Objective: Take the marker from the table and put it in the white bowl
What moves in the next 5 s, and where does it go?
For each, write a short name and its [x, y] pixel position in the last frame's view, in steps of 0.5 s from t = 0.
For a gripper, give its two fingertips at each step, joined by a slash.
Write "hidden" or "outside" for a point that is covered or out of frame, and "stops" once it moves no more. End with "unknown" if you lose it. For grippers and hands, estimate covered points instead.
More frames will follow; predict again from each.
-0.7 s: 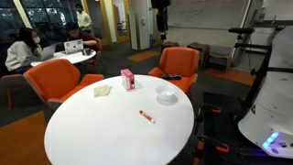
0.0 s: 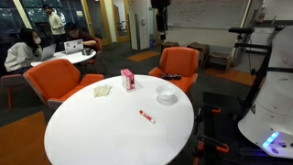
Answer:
red and white marker: [147, 117] [147, 117] [147, 117] [147, 117] [148, 116] [149, 115] [151, 114] [147, 113] [144, 111] [148, 101] [151, 92]
gripper: [164, 31]/[163, 39] [159, 51]/[151, 56] [154, 79]/[144, 83] [155, 94]/[145, 100] [156, 105]/[148, 112] [152, 109]/[145, 117] [149, 111]/[145, 115] [148, 112]/[146, 113] [142, 110]/[140, 112] [143, 88]/[141, 89] [150, 81]/[148, 82]

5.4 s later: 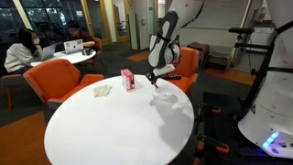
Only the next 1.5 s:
red and white marker: [154, 84] [158, 86] [162, 88] [164, 90]
gripper: [154, 83]/[152, 83] [159, 85]/[157, 85] [162, 87]/[159, 88] [164, 80]/[156, 84]

